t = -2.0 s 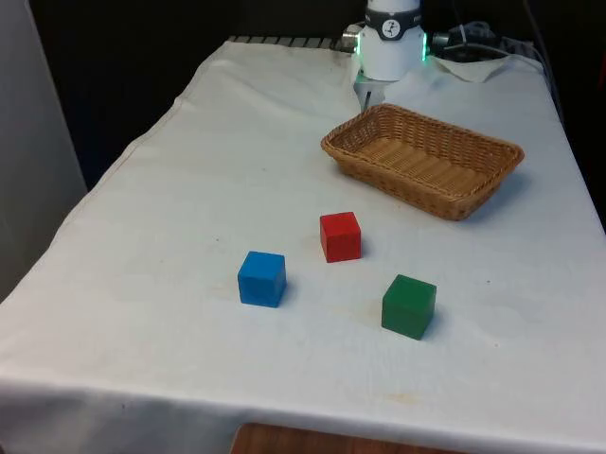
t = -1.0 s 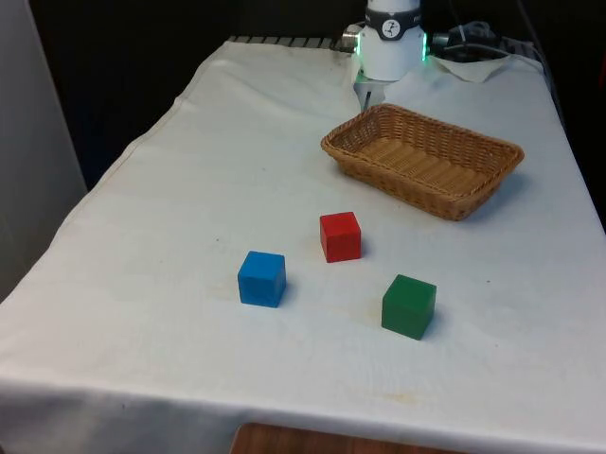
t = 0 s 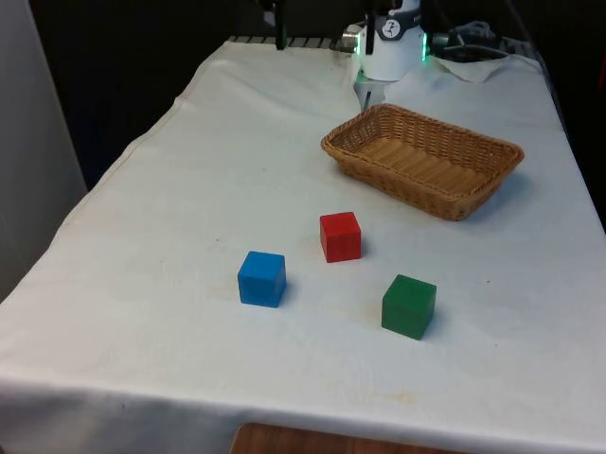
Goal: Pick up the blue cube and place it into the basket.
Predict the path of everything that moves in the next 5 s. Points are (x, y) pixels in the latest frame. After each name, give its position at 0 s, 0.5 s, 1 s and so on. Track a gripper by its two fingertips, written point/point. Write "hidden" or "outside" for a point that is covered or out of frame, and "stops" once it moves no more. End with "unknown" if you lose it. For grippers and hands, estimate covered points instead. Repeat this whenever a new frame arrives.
blue cube: (261, 279) (261, 279) (261, 279) (261, 279) (261, 279) (261, 279) (261, 279) (261, 279) (261, 279) (259, 279) (250, 273)
black robot gripper: (280, 48)/(369, 53) (272, 91)/(359, 97) (255, 139)/(339, 144) (240, 182)/(321, 186) (232, 207)/(311, 210) (224, 233)/(301, 235) (220, 253)/(294, 255) (220, 266)/(292, 267) (216, 279)/(288, 281) (222, 293)/(285, 294) (229, 293)/(273, 294)

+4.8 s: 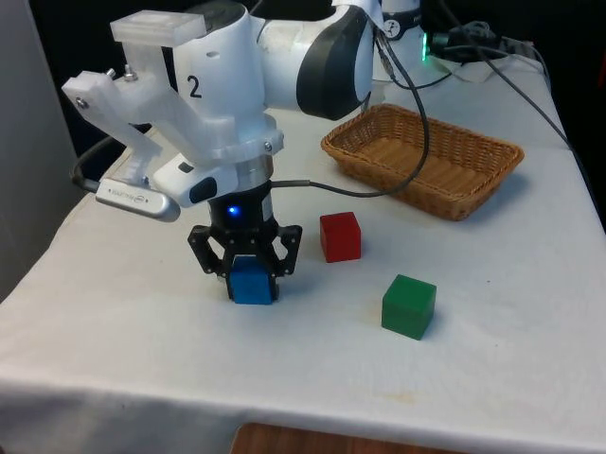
blue cube: (252, 278) (247, 266) (242, 227) (238, 186) (247, 150) (272, 131) (293, 120) (314, 108) (335, 99) (356, 92) (378, 81)
black robot gripper: (231, 298)/(275, 299) (226, 285)/(271, 286) (221, 249)/(268, 248) (217, 208)/(266, 207) (225, 173)/(276, 170) (251, 155)/(301, 151) (271, 145)/(321, 141) (292, 132)/(341, 129) (312, 122)/(361, 119) (333, 114)/(381, 111) (357, 104)/(402, 100)

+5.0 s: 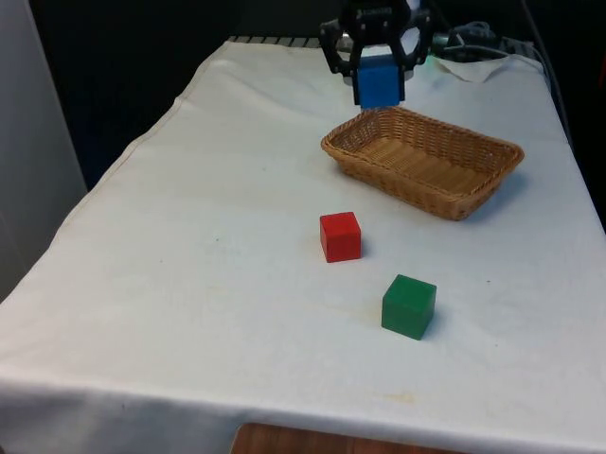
blue cube: (378, 81) (405, 77) (427, 79) (436, 81) (436, 92) (437, 113) (438, 138) (437, 151) (433, 158) stops
black robot gripper: (357, 104)/(402, 100) (384, 98)/(429, 94) (406, 100)/(449, 96) (416, 101)/(458, 96) (417, 111)/(457, 107) (419, 131)/(458, 128) (419, 156)/(458, 155) (418, 167)/(455, 166) (409, 164)/(464, 162) (407, 147)/(470, 144) (405, 126)/(469, 122)

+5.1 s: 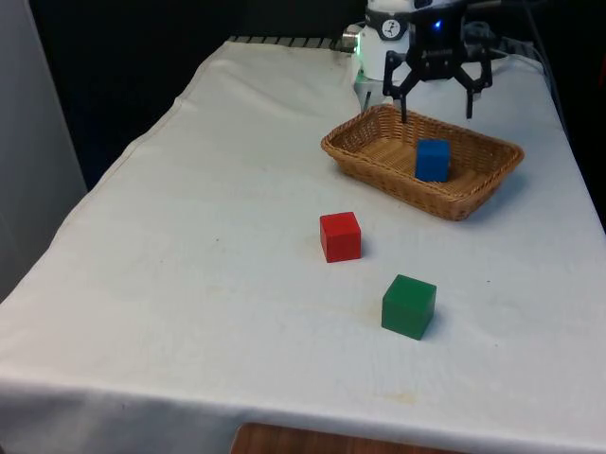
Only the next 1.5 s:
black robot gripper: (404, 122)/(469, 118) (381, 130)/(448, 126) (349, 128)/(417, 124) (328, 118)/(396, 115)

